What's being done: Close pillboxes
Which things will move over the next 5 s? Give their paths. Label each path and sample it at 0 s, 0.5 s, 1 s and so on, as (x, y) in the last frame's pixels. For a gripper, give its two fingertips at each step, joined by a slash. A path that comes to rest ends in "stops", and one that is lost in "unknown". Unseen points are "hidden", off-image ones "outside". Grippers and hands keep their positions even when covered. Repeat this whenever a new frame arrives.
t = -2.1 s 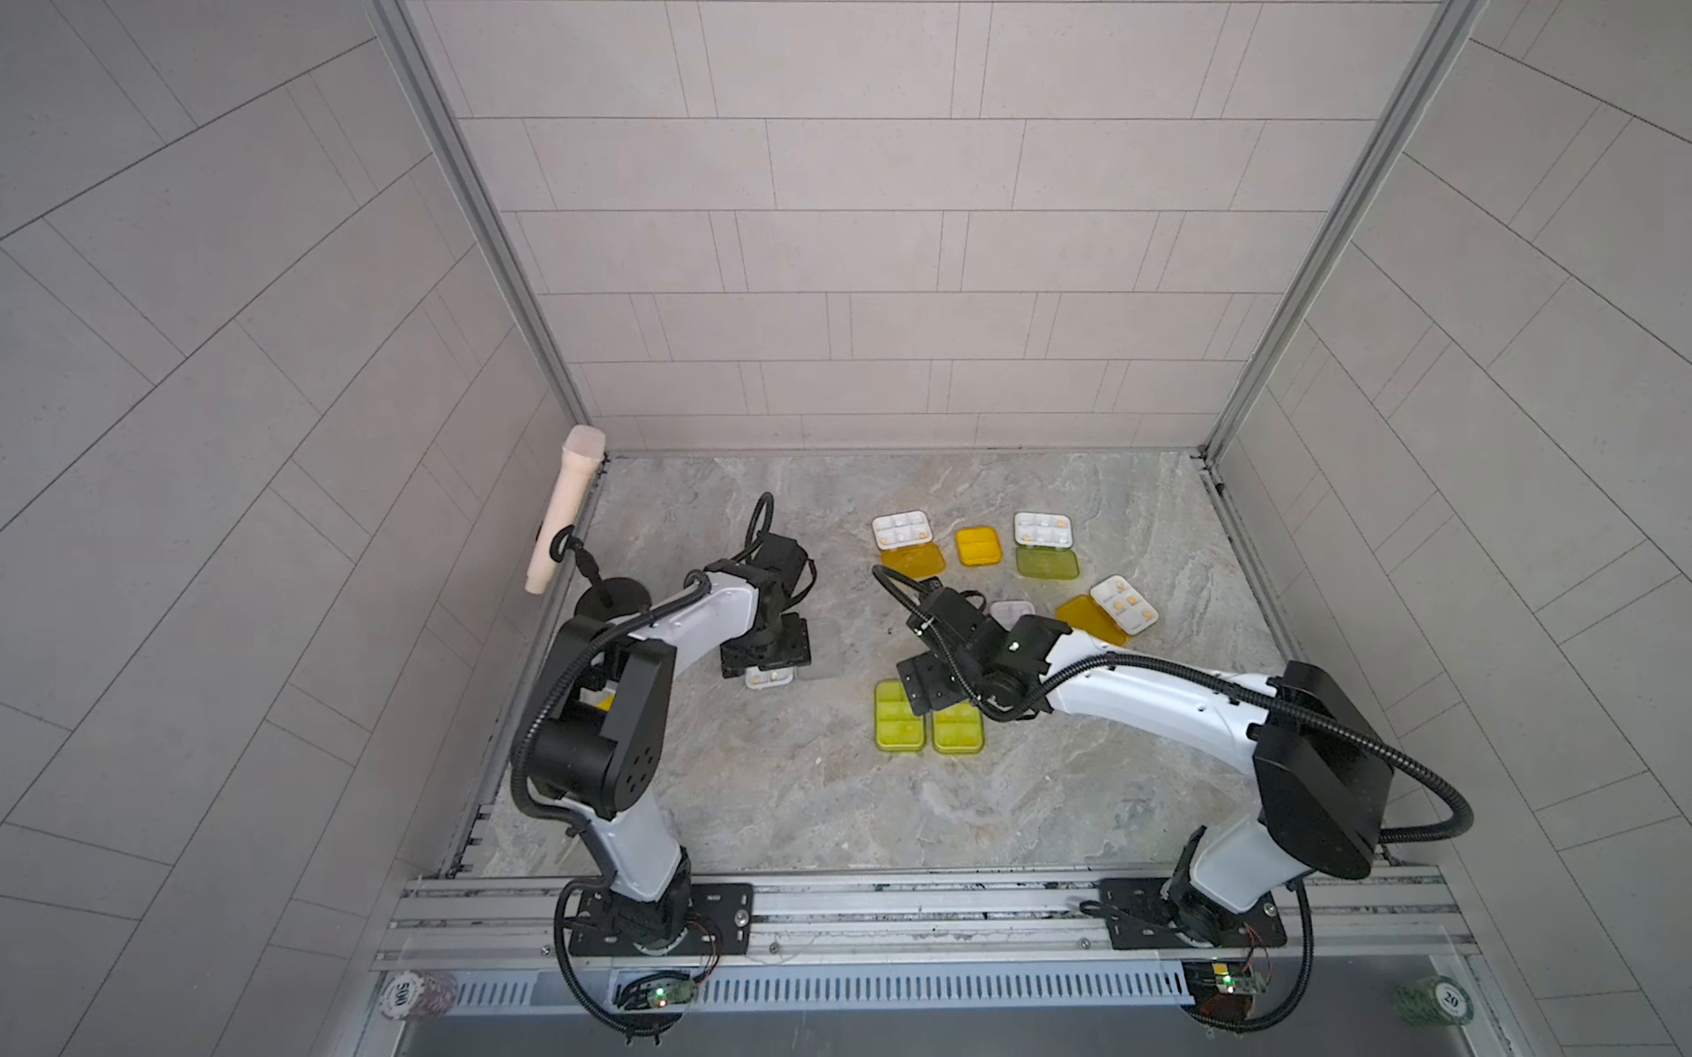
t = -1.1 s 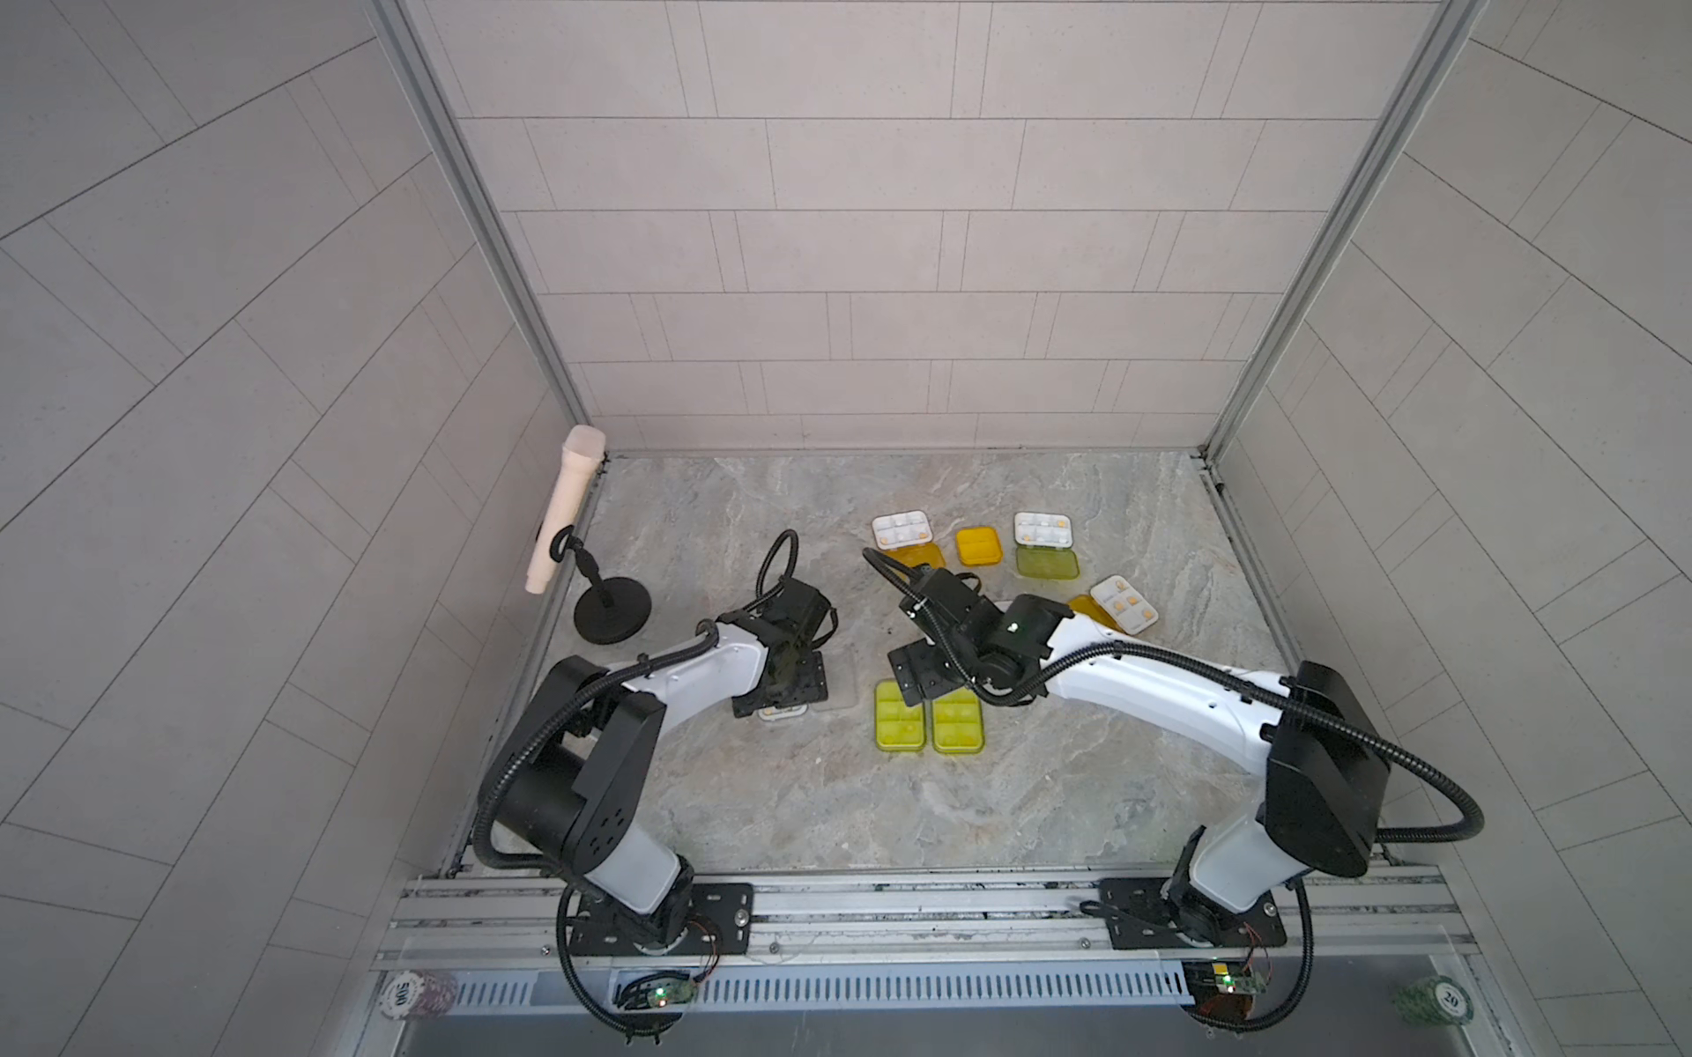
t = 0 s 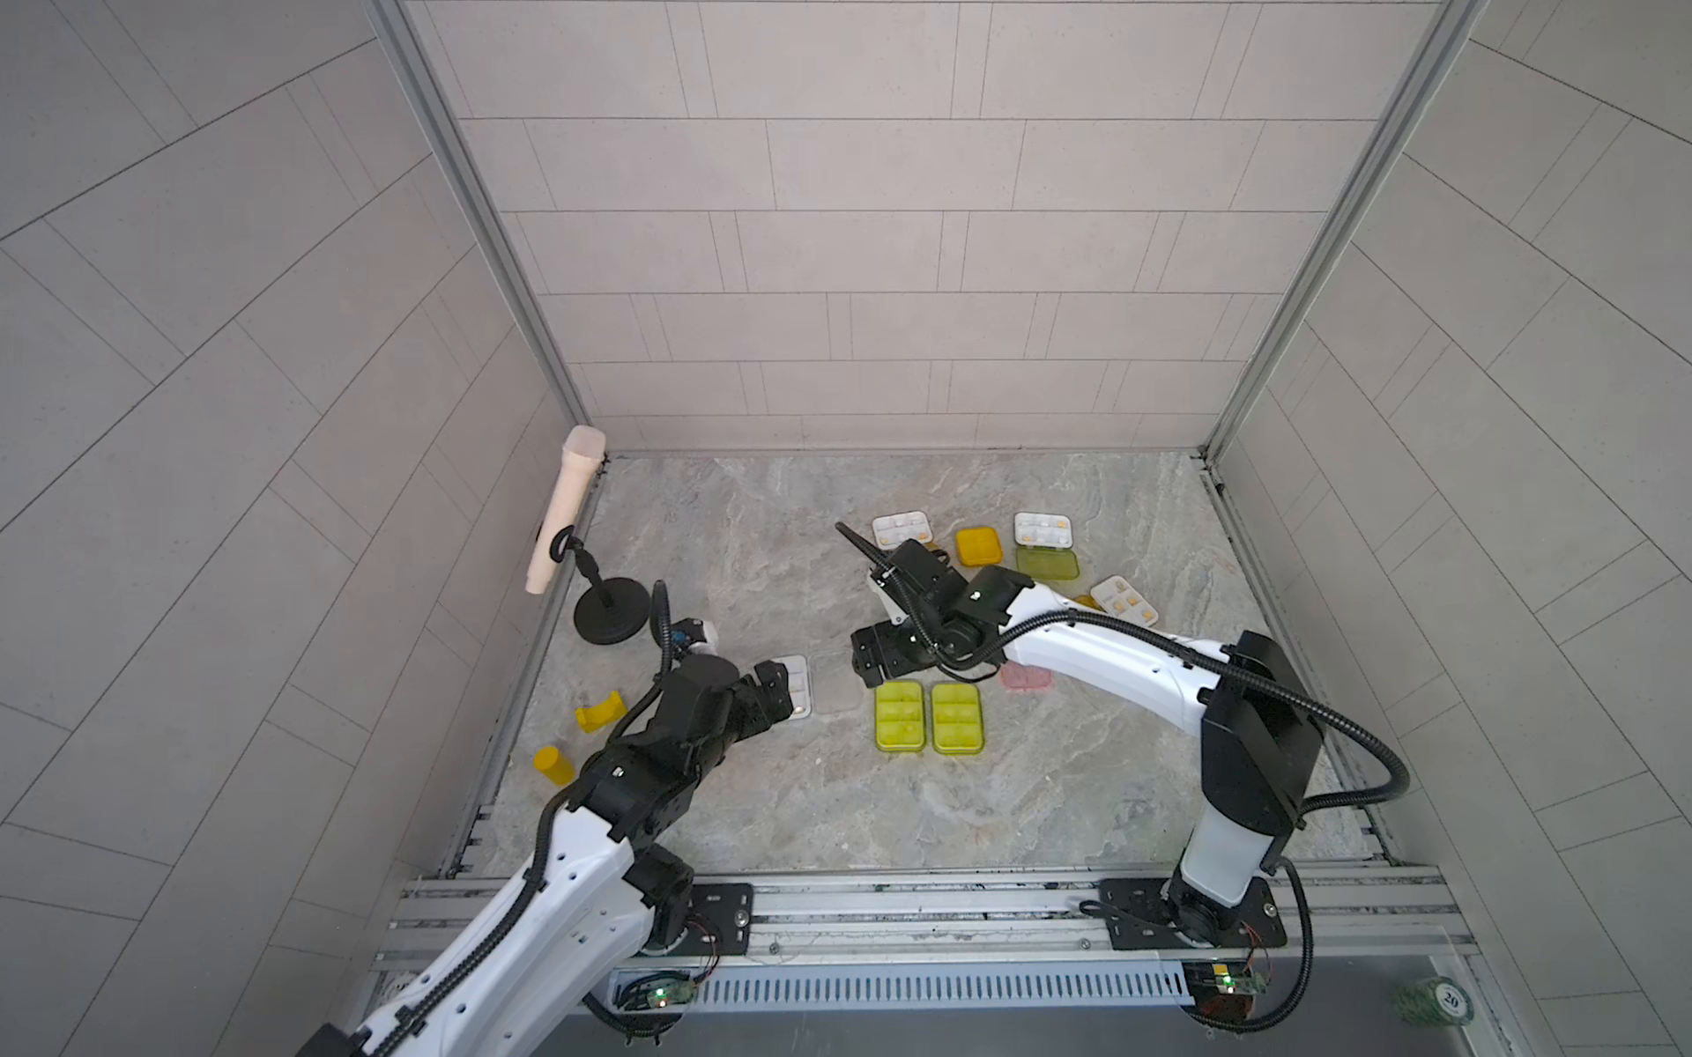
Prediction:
left gripper: (788, 713)/(780, 666) (781, 691)/(767, 653) (787, 679)/(768, 645) (796, 676)/(776, 643) (799, 674)/(777, 642) (801, 674)/(777, 642) (801, 676)/(780, 645) (801, 676)/(780, 645) (803, 668)/(780, 639) (798, 663)/(772, 634) (756, 676)/(732, 645)
right gripper: (867, 684)/(856, 639) (843, 665)/(837, 622) (829, 668)/(830, 627) (820, 674)/(826, 635) (815, 672)/(827, 634) (812, 663)/(830, 629) (814, 665)/(833, 628) (814, 663)/(833, 626) (808, 655)/(831, 618) (804, 653)/(828, 616) (780, 647)/(804, 608)

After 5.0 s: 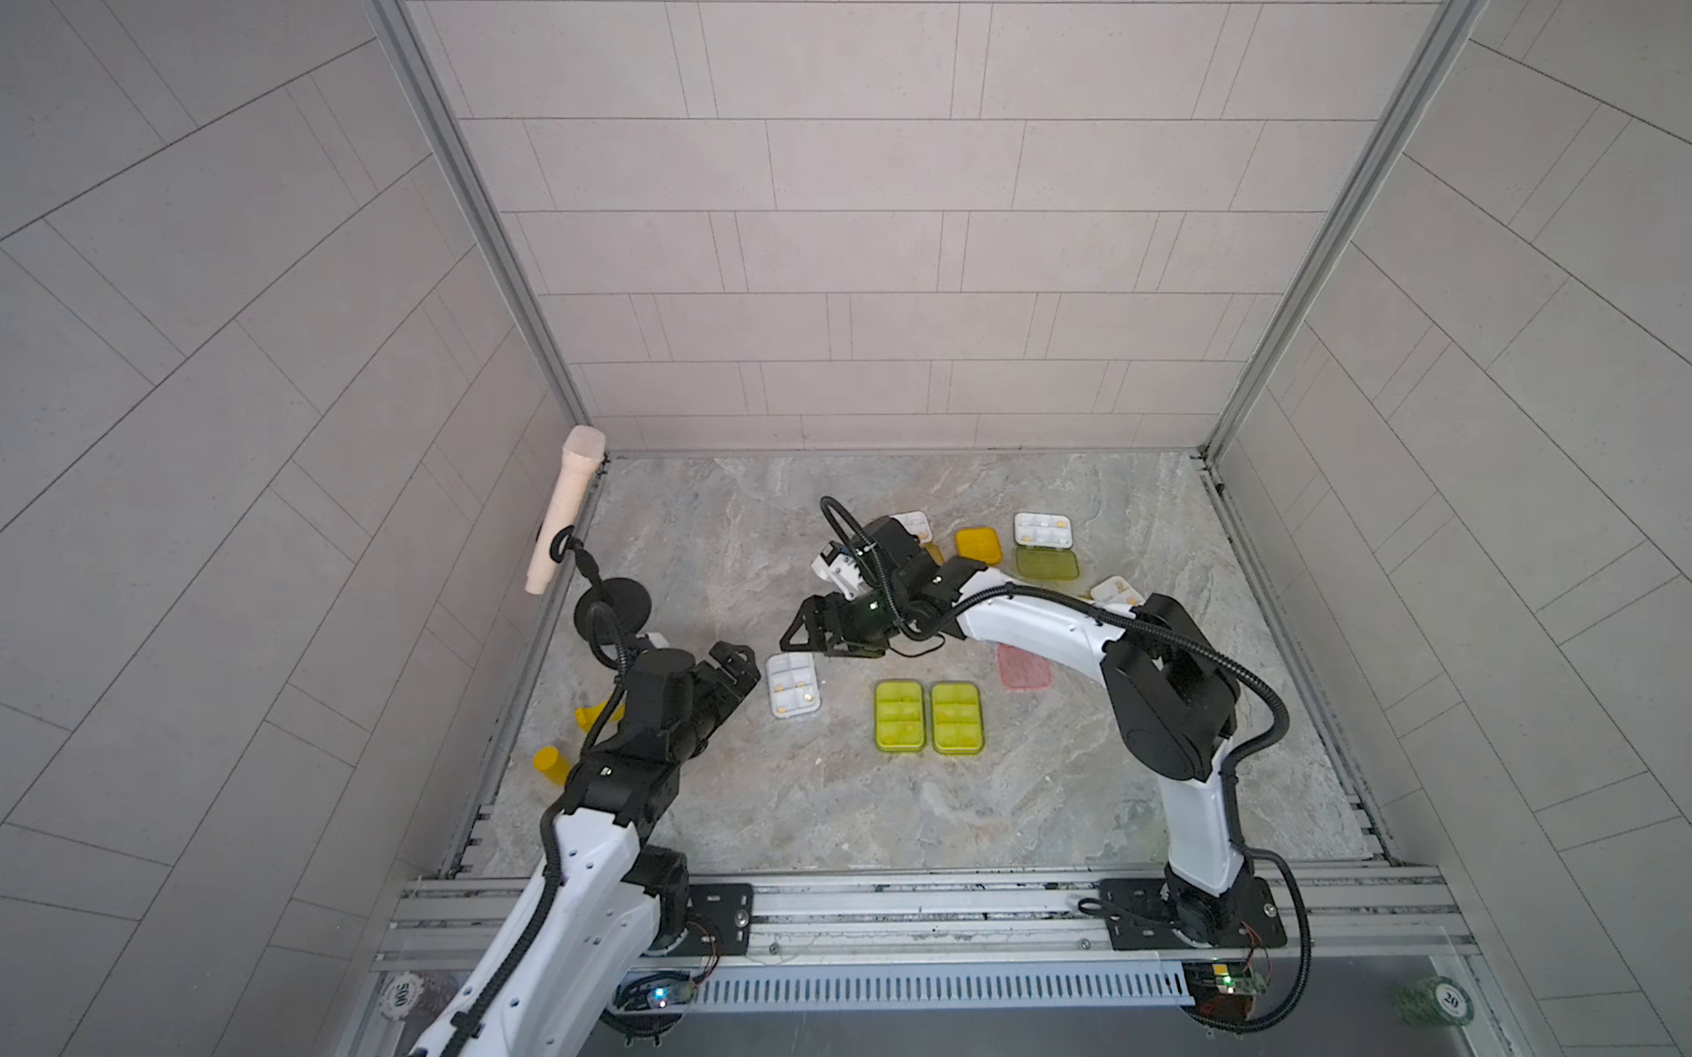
left gripper: (756, 676)/(732, 645) (751, 684)/(727, 653) (751, 692)/(727, 663) (750, 694)/(726, 663) (748, 695)/(724, 663) (751, 696)/(727, 665) (753, 698)/(730, 666) (790, 678)/(777, 644) (740, 692)/(825, 670) (756, 697)/(837, 685) (775, 709)/(853, 700)
right gripper: (780, 647)/(804, 608) (767, 663)/(788, 621) (804, 676)/(796, 639) (801, 687)/(788, 648) (798, 695)/(780, 658) (800, 696)/(781, 659) (801, 698)/(783, 661) (869, 672)/(851, 632) (914, 678)/(898, 638) (922, 675)/(906, 635) (927, 672)/(911, 631)

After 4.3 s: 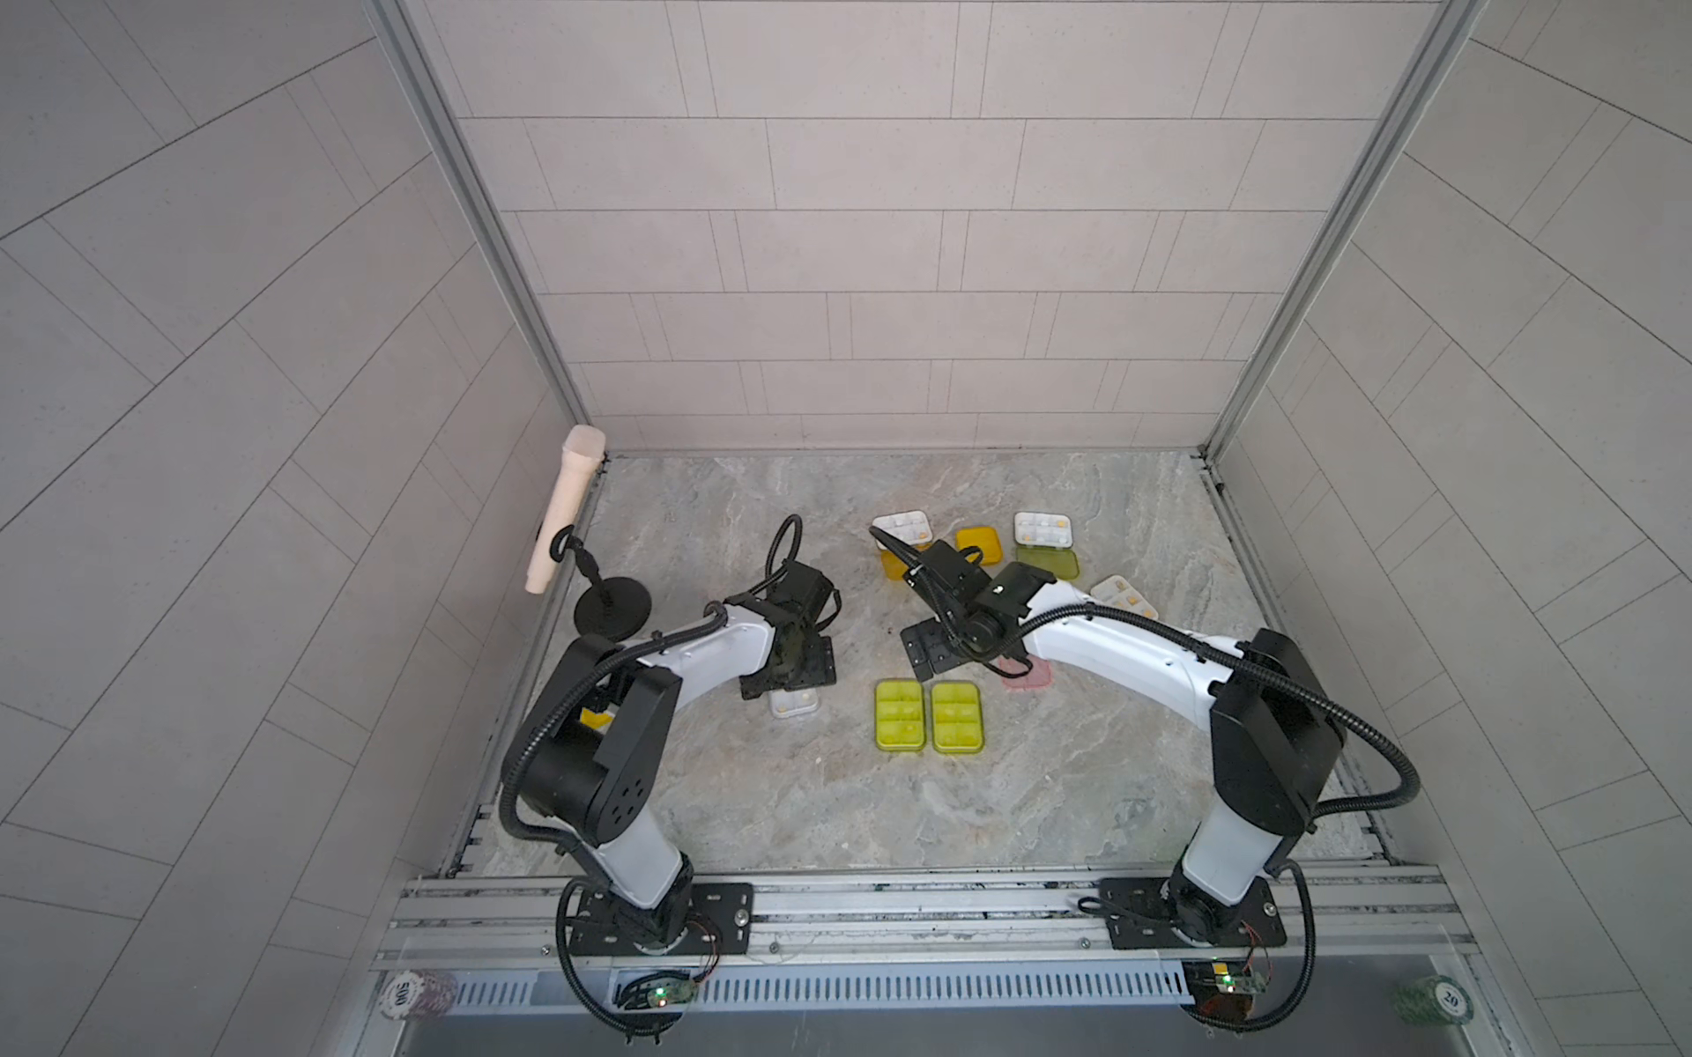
white pillbox with clear lid: (793, 684) (810, 696) (828, 707) (838, 713) stops
left gripper: (748, 692)/(830, 679) (768, 705)/(846, 694) (787, 717)/(863, 710) (798, 724)/(872, 719) (798, 727)/(875, 721) (796, 727)/(875, 724) (807, 705)/(875, 702) (817, 683)/(875, 681) (851, 599)/(858, 556) (825, 566)/(810, 522) (809, 559)/(796, 521)
right gripper: (920, 676)/(904, 637) (925, 673)/(909, 633) (930, 670)/(914, 629) (936, 666)/(920, 624) (939, 661)/(925, 618) (939, 661)/(925, 618) (940, 655)/(928, 611) (941, 649)/(930, 604) (935, 601)/(935, 562) (931, 585)/(938, 552) (922, 580)/(939, 552)

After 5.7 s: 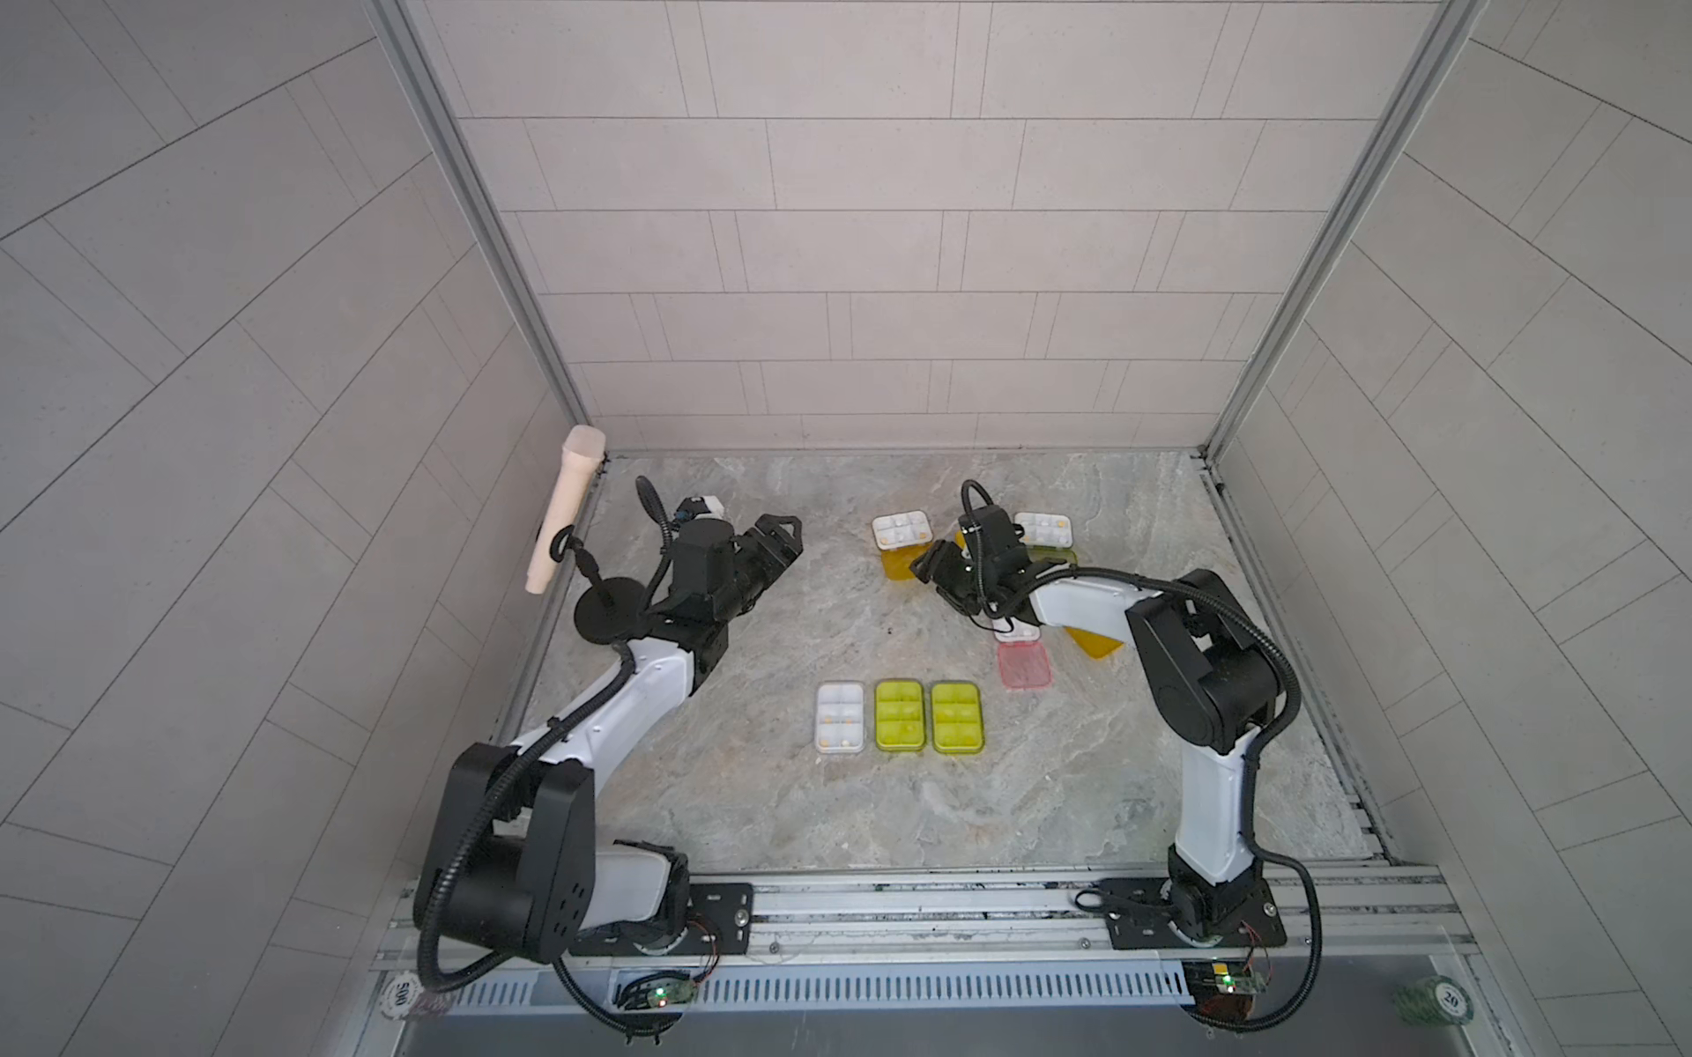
white pillbox with amber lid: (907, 547) (907, 547) (905, 546) (904, 543) (903, 542) (901, 540) (900, 539) (898, 543) (897, 550) (896, 558) (893, 588)
right gripper: (912, 573)/(933, 547) (912, 571)/(931, 547) (912, 569)/(931, 546) (913, 567)/(932, 544) (916, 564)/(933, 544) (917, 562)/(933, 543) (917, 559)/(933, 540) (919, 564)/(935, 545) (921, 574)/(937, 554) (923, 584)/(939, 563) (926, 605)/(943, 582)

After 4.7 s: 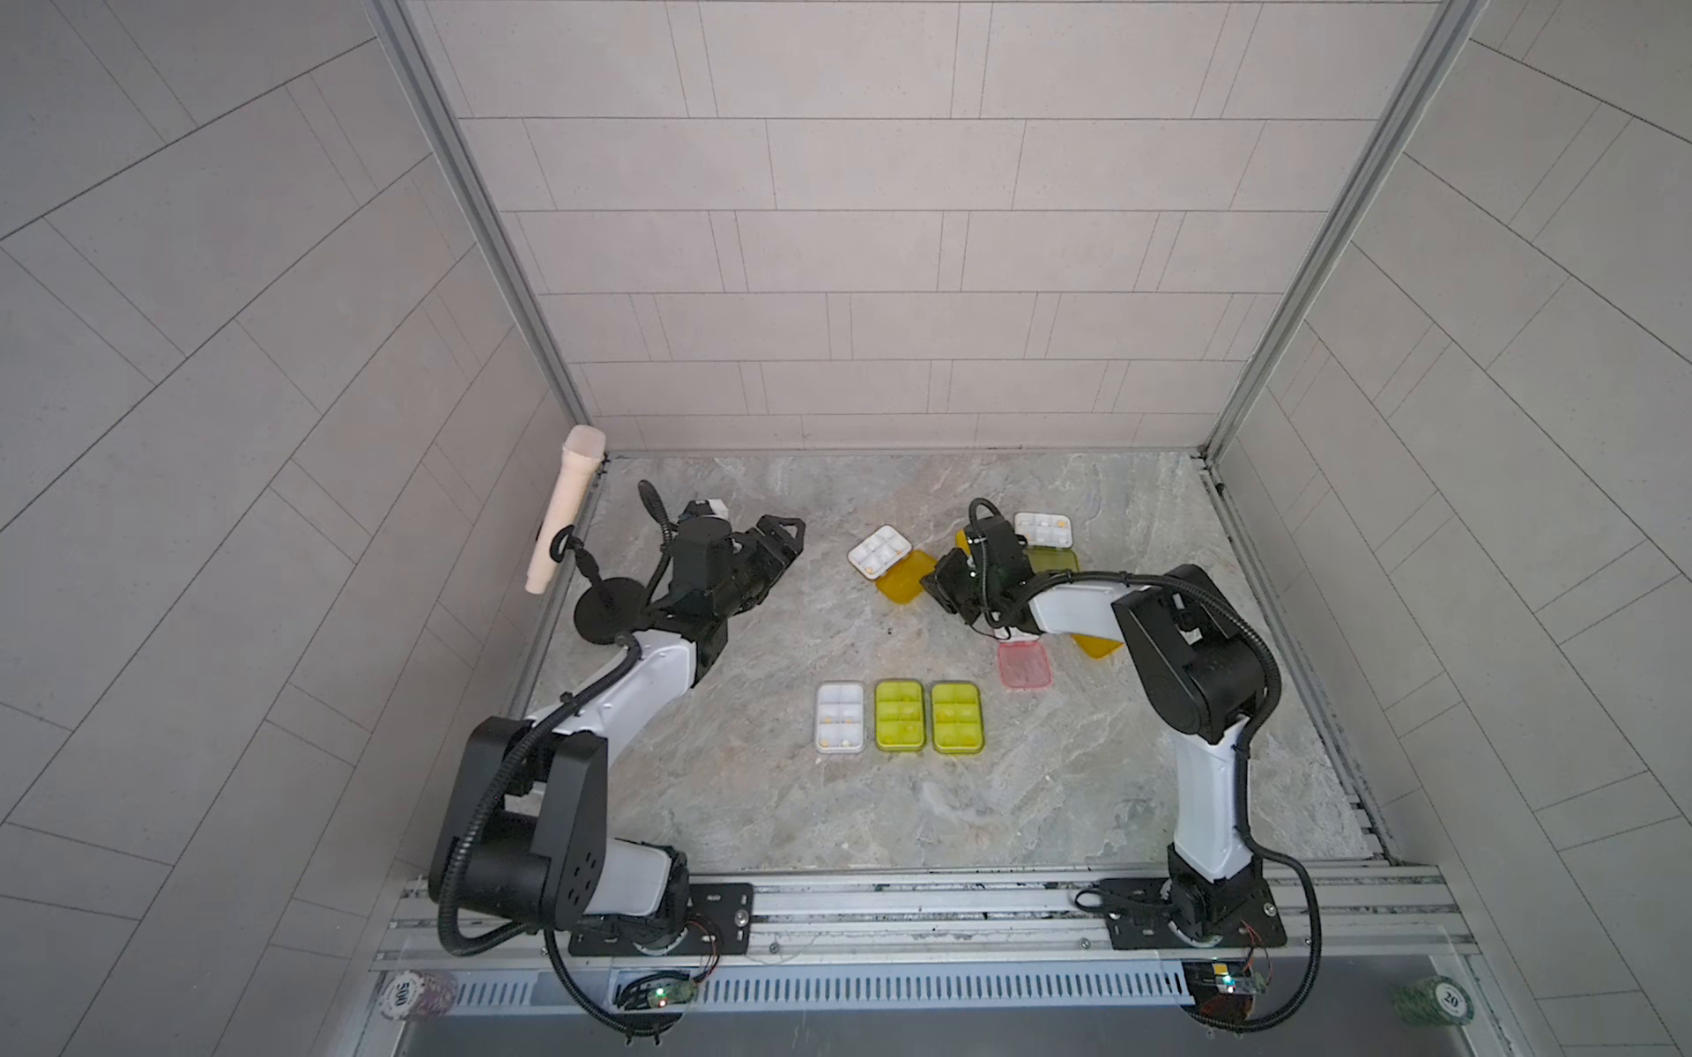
white pillbox with amber lid: (891, 565) (894, 602) (901, 624) (901, 625) (901, 626) (907, 625) (920, 622) stops
left gripper: (801, 550)/(798, 521) (804, 555)/(801, 526) (817, 558)/(814, 531) (843, 577)/(836, 548) (867, 594)/(854, 562) (886, 605)/(869, 573) (905, 617)/(887, 583) stops
right gripper: (923, 584)/(939, 563) (928, 618)/(947, 595) (936, 629)/(954, 600) (934, 626)/(954, 597) (935, 620)/(957, 591) (938, 616)/(960, 587) (935, 617)/(958, 587) (931, 616)/(955, 585) stops

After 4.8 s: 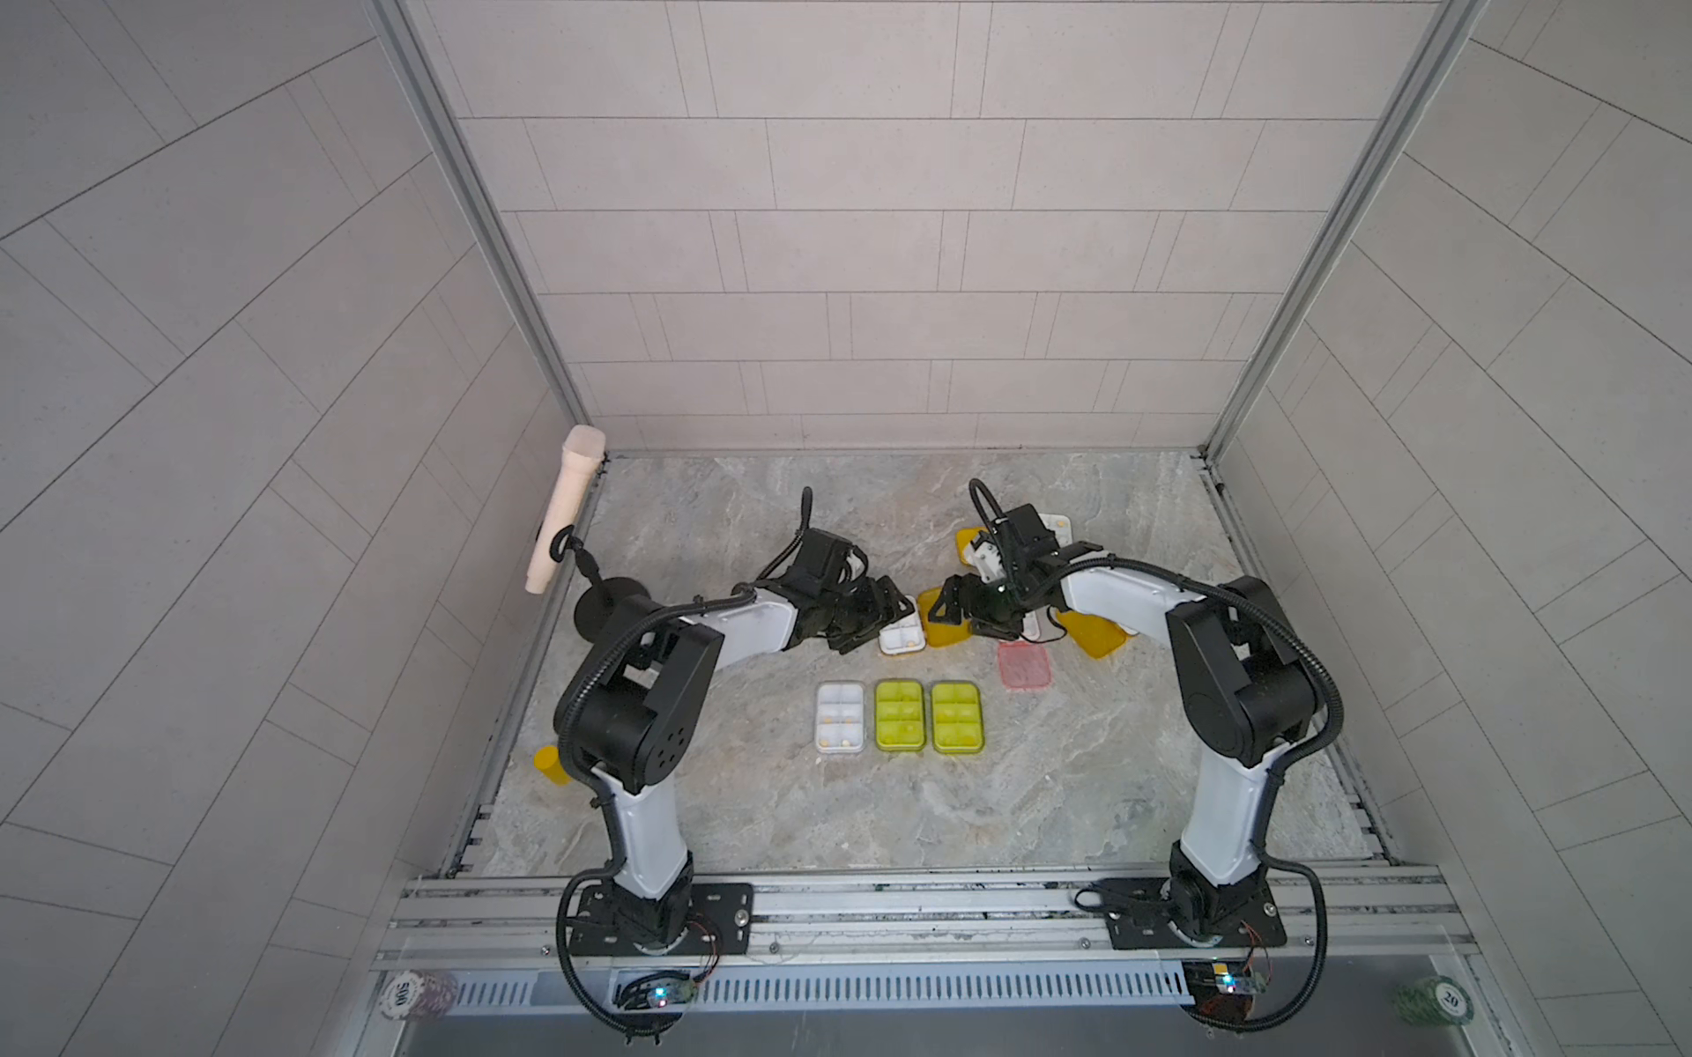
left gripper: (909, 613)/(888, 579) (905, 611)/(885, 578) (901, 610)/(881, 577) (896, 608)/(878, 576) (860, 579)/(836, 551) (848, 567)/(824, 540) (849, 564)/(825, 537) (849, 563)/(824, 536) (849, 563)/(822, 536) (841, 558)/(814, 531) (833, 552)/(806, 528)
right gripper: (928, 618)/(949, 581) (919, 612)/(940, 577) (910, 606)/(931, 573) (901, 600)/(923, 568) (879, 602)/(900, 565) (873, 602)/(889, 565) (888, 615)/(888, 575) (896, 626)/(887, 584) (896, 629)/(886, 589) (880, 637)/(870, 597) (870, 634)/(859, 595)

